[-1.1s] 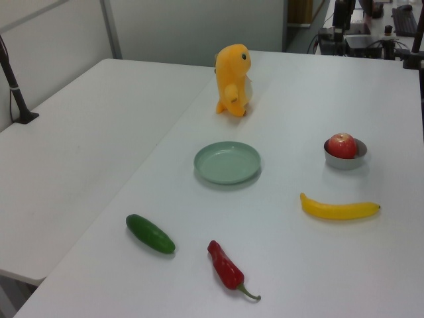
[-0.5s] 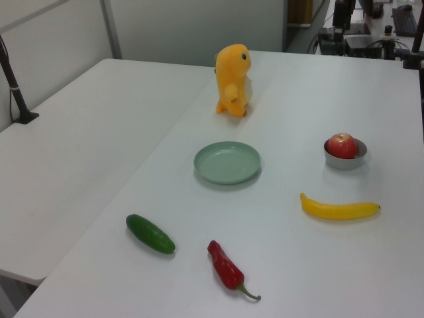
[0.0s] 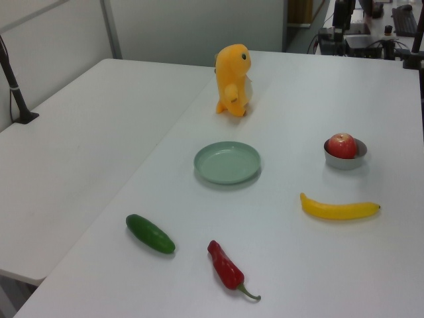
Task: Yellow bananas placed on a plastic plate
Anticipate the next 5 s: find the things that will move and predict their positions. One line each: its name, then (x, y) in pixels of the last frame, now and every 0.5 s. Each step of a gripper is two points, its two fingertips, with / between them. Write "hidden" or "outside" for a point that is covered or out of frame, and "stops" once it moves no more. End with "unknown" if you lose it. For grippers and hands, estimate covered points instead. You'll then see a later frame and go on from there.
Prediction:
gripper: (345, 29)/(338, 41) (345, 29)/(338, 41) (345, 29)/(338, 41) (344, 31)/(337, 43) (336, 44)/(331, 57) (333, 77)/(331, 95) (336, 127)/(337, 148) (336, 166)/(337, 188) (335, 189)/(335, 211) (336, 203)/(336, 215) (335, 206)/(335, 214)

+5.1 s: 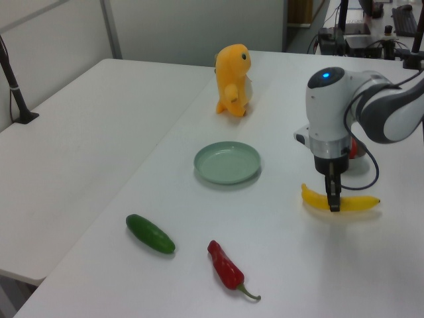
yellow banana: (339, 202) (332, 157) (303, 127) (265, 124) (243, 127) (233, 136) (232, 148) (229, 153) (227, 160) stops
gripper: (334, 202)/(335, 211) (327, 157)/(326, 166) (304, 123)/(302, 130) (257, 123)/(252, 128) (238, 124)/(233, 129) (229, 133)/(224, 138) (229, 146)/(224, 152) (227, 145)/(222, 151) (231, 136)/(220, 151) (230, 128)/(218, 142) (263, 85)/(251, 100)

